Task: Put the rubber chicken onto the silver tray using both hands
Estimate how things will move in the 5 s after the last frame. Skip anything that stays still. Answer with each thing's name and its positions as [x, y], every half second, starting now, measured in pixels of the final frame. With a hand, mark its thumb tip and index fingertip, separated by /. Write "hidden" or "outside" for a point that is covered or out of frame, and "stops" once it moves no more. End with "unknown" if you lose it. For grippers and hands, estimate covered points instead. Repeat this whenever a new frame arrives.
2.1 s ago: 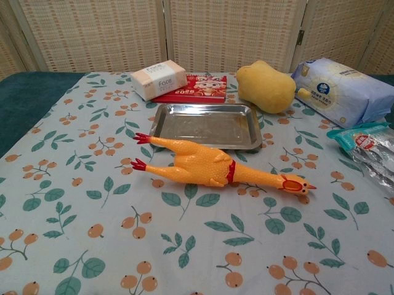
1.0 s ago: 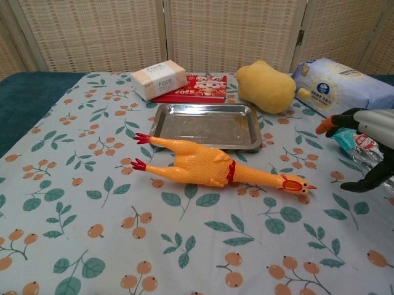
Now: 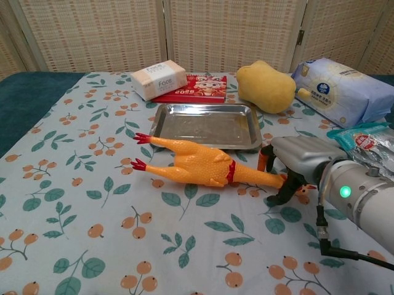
orange rubber chicken: [217, 168] [215, 173] [192, 142] [148, 140] [123, 130] [114, 130] [111, 132] [116, 129] [118, 132] [124, 130] [121, 120]
left robot hand: outside outside outside [9, 144]/[52, 86] [76, 149]/[113, 95] [101, 154]/[135, 101] [106, 154]/[122, 111] [106, 147]/[122, 106] [108, 152]/[128, 110] [102, 157]/[138, 106] [111, 128]/[127, 96]
right robot hand: [268, 200]/[261, 171] [267, 194]/[266, 178] [248, 159]/[249, 143] [211, 147]/[212, 132] [188, 136]/[190, 121] [180, 134]/[183, 119] [180, 126]/[183, 111] [183, 129]/[188, 115] [187, 130]/[190, 115] [190, 128]/[193, 114] [189, 125]/[193, 111]

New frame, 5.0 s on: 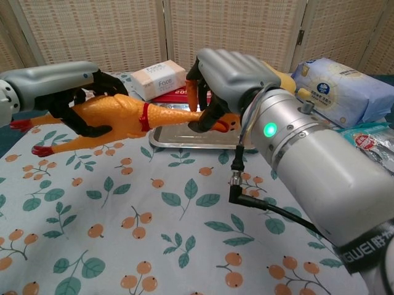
orange rubber chicken: [121, 120] [121, 126] [129, 128] [130, 136] [156, 124] [188, 107] [196, 110] [194, 109] [198, 117] [201, 120] [201, 121]
left robot hand: [111, 128]/[127, 96] [111, 136]/[127, 102] [118, 140]/[146, 87] [119, 145]/[152, 89] [112, 121]/[146, 71] [79, 91]/[102, 41] [75, 105]/[97, 57] [80, 113]/[101, 67] [80, 115]/[102, 68] outside outside
right robot hand: [189, 125]/[193, 111] [190, 127]/[194, 112] [197, 128]/[201, 113] [201, 131]/[206, 117] [218, 127]/[225, 114] [233, 119]/[249, 104] [236, 121]/[247, 108] [230, 128]/[237, 115] [236, 132]/[231, 93] [288, 132]/[270, 64] [367, 130]/[340, 43]

